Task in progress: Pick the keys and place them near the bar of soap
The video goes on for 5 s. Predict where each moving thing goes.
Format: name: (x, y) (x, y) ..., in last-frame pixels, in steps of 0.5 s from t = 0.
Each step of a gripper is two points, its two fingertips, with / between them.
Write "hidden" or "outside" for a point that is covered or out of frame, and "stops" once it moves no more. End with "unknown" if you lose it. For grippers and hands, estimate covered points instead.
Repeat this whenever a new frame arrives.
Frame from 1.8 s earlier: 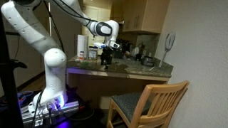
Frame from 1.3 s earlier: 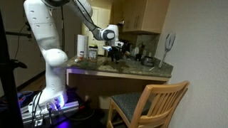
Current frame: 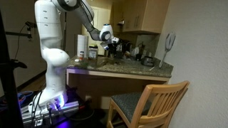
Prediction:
gripper: (115, 57)/(112, 54) (115, 59)/(111, 56) (115, 62)/(111, 60) (115, 62)/(111, 60) (116, 61)/(112, 59) (113, 62)/(110, 60) (118, 61)/(115, 59) (116, 60)/(115, 56) (117, 57)/(116, 53) (120, 63)/(118, 61) (120, 63)/(117, 61)

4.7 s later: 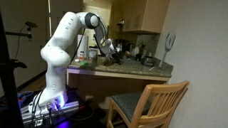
bunch of keys: (117, 63) (117, 63) (117, 63) (116, 63) (115, 63) (115, 62) (116, 62) (116, 58) (111, 64) stops
gripper: (120, 64)/(117, 62) (120, 63)/(117, 61) (118, 63)/(116, 62) (117, 64)/(115, 62) (115, 64)/(115, 62) (115, 63)/(114, 63) (116, 63)/(116, 62) (116, 54)/(116, 54) (110, 54)/(109, 53) (110, 59)/(109, 57) (112, 66)/(112, 63)

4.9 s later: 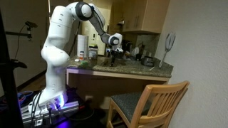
bunch of keys: (110, 65) (110, 65) (110, 65) (110, 65) (110, 66) (111, 62) (109, 59) (103, 58) (99, 59) (95, 59) (91, 58)
gripper: (112, 66)/(112, 63) (112, 64)/(112, 63) (110, 66)/(110, 65) (110, 67)/(111, 66) (110, 67)/(111, 66) (112, 64)/(112, 64) (109, 57)/(109, 57) (102, 57)/(101, 57) (100, 59)/(100, 58) (96, 61)/(95, 60) (94, 56)/(92, 55)

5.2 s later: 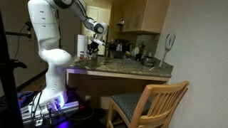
bunch of keys: (89, 57) (86, 57) (85, 60) (84, 61) (84, 60) (84, 59) (81, 60) (81, 60) (81, 62) stops
gripper: (91, 55)/(90, 55) (87, 56)/(86, 55) (85, 59)/(84, 59) (85, 61)/(84, 60) (86, 59)/(85, 59) (85, 59)/(84, 59) (83, 59)/(81, 58) (83, 58)/(82, 58) (84, 59)/(81, 57) (87, 58)/(80, 56) (91, 57)/(84, 55)

